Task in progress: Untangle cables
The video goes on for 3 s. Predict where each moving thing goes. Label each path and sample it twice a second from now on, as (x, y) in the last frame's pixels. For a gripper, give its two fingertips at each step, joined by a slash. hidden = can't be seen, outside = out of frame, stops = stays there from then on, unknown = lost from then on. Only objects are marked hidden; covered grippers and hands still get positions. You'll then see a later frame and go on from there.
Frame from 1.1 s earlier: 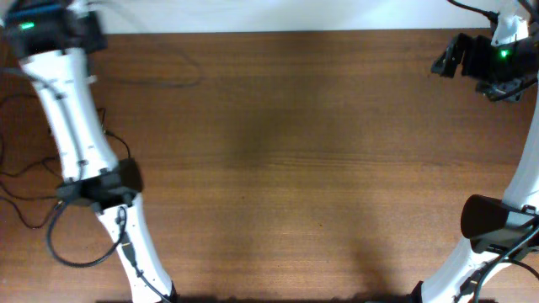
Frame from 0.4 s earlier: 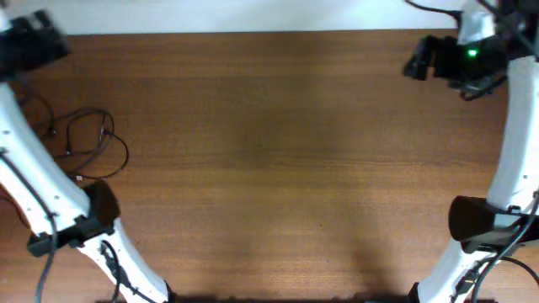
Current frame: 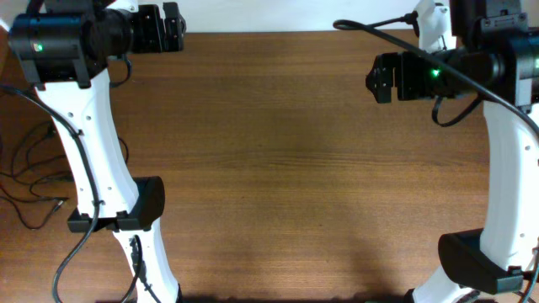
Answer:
robot's left gripper: (136, 28)/(186, 25) (135, 28)/(186, 25) (135, 28)/(186, 25) (135, 28)/(186, 25) (129, 90)/(181, 91) (149, 181)/(195, 183) (151, 184)/(197, 186)
robot's right gripper: (368, 82)/(417, 78) (367, 80)/(422, 61) (383, 181)/(430, 174) (382, 186)/(426, 180) stops

